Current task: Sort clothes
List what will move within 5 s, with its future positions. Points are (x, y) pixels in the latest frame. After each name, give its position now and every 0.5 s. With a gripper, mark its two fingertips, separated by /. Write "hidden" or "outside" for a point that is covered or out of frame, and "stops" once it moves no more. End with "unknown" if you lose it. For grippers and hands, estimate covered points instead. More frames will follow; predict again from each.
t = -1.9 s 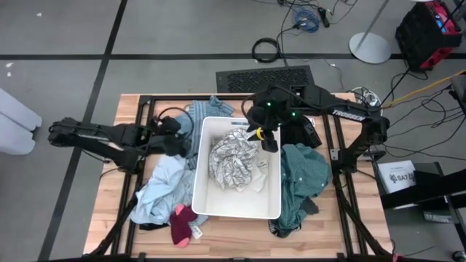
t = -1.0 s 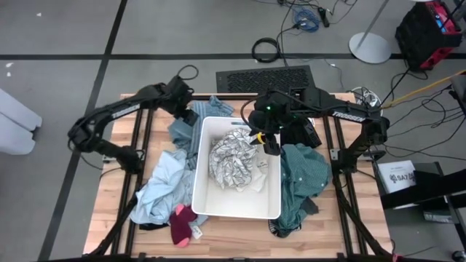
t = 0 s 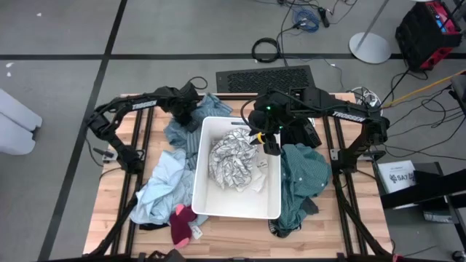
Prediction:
blue striped garment: (192, 128) (188, 125) (183, 124) stops
white plastic bin: (237, 167) (237, 167) (237, 167) (237, 167) (237, 167) (237, 167) (238, 163) (238, 151) (240, 136) (241, 124) (241, 124)
robot's left gripper: (186, 123)/(186, 123) (169, 117)/(169, 117) (148, 122)/(148, 122) (157, 131)/(158, 131) (161, 124)/(164, 128) (164, 121)/(167, 126) (167, 119)/(170, 123) (168, 118)/(171, 123) (168, 118)/(171, 122) (169, 117)/(173, 122) (176, 125)/(178, 130)
robot's right gripper: (250, 143)/(249, 136) (248, 142)/(246, 135) (248, 142)/(246, 135) (247, 134)/(247, 127) (252, 139)/(252, 133) (254, 130)/(254, 130) (253, 120)/(253, 120) (252, 106)/(252, 106) (254, 90)/(254, 90) (254, 81)/(254, 81) (247, 104)/(247, 104)

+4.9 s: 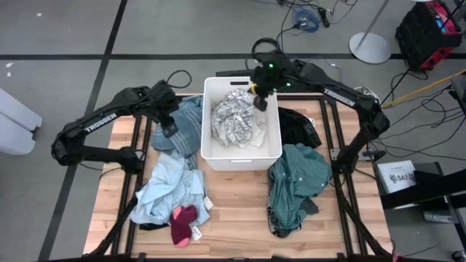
maroon and pink sock: (185, 215) (185, 215) (185, 215) (185, 215) (185, 216) (184, 218) (184, 218) hidden hidden (187, 183) (193, 179)
robot's left gripper: (172, 120)/(174, 125) (182, 143)/(182, 148) (183, 174)/(182, 178) (186, 207)/(186, 212) (184, 215)/(184, 221) (188, 205)/(188, 211) (185, 209)/(185, 216) (184, 219)/(183, 226) (186, 218)/(186, 219) (185, 191)/(185, 192) (189, 182)/(189, 182)
robot's right gripper: (247, 93)/(247, 93) (247, 146)/(247, 146) (242, 186)/(242, 185) (243, 192)/(243, 191) (245, 206)/(245, 205) (243, 197)/(243, 197) (251, 196)/(251, 195) (256, 202)/(255, 201) (256, 202)/(255, 202) (249, 197)/(249, 196) (223, 187)/(222, 186)

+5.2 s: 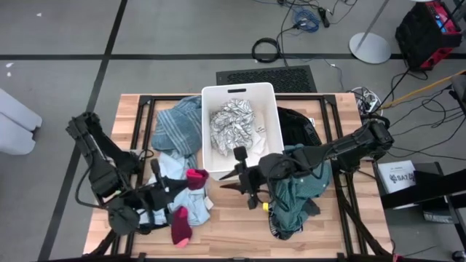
maroon and pink sock: (197, 178) (210, 178) (218, 160) (225, 142) (233, 136) (242, 133) (248, 134) (250, 139) stops
robot's left gripper: (194, 182)/(194, 182) (207, 180)/(207, 181) (210, 177)/(210, 178) (199, 156)/(203, 163) (201, 157)/(204, 165) (204, 156)/(206, 163) (204, 156)/(206, 163) (205, 157)/(207, 164) (214, 184)/(214, 192) (198, 208)/(198, 215) (180, 209)/(181, 216)
robot's right gripper: (220, 185)/(218, 179) (216, 183)/(214, 167) (215, 170)/(215, 170) (228, 142)/(228, 142) (238, 108)/(238, 108) (247, 107)/(247, 107) (252, 131)/(254, 126) (241, 137)/(242, 129) (237, 187)/(232, 178) (245, 223)/(238, 214) (246, 227)/(239, 218)

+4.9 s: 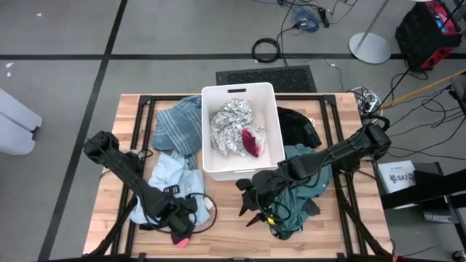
maroon and pink sock: (181, 226) (182, 227) (183, 232) (186, 224) (188, 216) (193, 217) (196, 220) (199, 225) stops
robot's left gripper: (181, 209)/(182, 216) (177, 208)/(178, 215) (179, 213)/(181, 220) (178, 214)/(178, 214) (185, 205)/(185, 206) (190, 210)/(190, 212) (191, 208)/(191, 212) (195, 215)/(195, 220) (196, 212)/(196, 217) (198, 212)/(198, 212) (205, 215)/(205, 219)

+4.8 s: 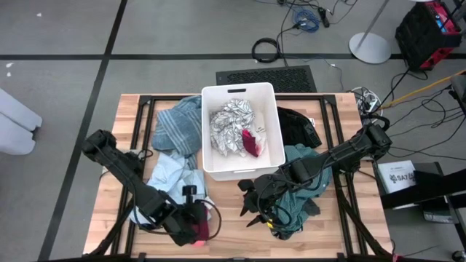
maroon and pink sock: (199, 225) (199, 225) (199, 226) (201, 227) (213, 233) (225, 219) (227, 208) (227, 207) (227, 197) (230, 177) (233, 138)
robot's left gripper: (205, 213)/(205, 214) (202, 227)/(200, 238) (201, 236)/(198, 249) (198, 242)/(197, 245) (208, 243)/(207, 243) (220, 217)/(220, 217) (224, 218)/(224, 219) (227, 210)/(227, 211) (222, 189)/(223, 198) (202, 180)/(204, 189) (212, 191)/(213, 200)
robot's right gripper: (247, 226)/(241, 217) (248, 226)/(242, 217) (248, 226)/(242, 217) (248, 226)/(242, 217) (247, 225)/(241, 215) (241, 222)/(236, 212) (230, 222)/(225, 213) (222, 218)/(218, 208) (226, 198)/(226, 197) (235, 181)/(235, 181) (236, 133)/(236, 133)

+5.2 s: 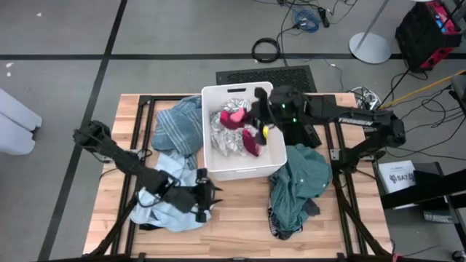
white plastic bin: (242, 131) (245, 126) (245, 124) (245, 123) (247, 121) (246, 120) (244, 119) stops
maroon and pink sock: (251, 143) (254, 137) (254, 135) (254, 134) (255, 132) (254, 131) stops
maroon and pink sock: (234, 119) (243, 108) (248, 105) (248, 105) (248, 105) (248, 109) (247, 113) (246, 118) (248, 126) stops
robot's left gripper: (223, 191)/(223, 200) (231, 175)/(232, 184) (219, 181)/(219, 190) (231, 192)/(229, 202) (232, 170)/(233, 179) (225, 160)/(228, 168) (213, 158)/(217, 166) (214, 168)/(216, 177) (211, 176)/(212, 185) (206, 195)/(206, 205) (202, 213)/(201, 222)
robot's right gripper: (237, 120)/(237, 120) (244, 106)/(244, 106) (251, 108)/(251, 108) (250, 107)/(250, 107) (250, 107)/(250, 107) (250, 107)/(251, 107) (246, 111)/(246, 111) (246, 110)/(247, 104) (247, 106)/(249, 96) (256, 145)/(255, 134) (265, 190)/(262, 179)

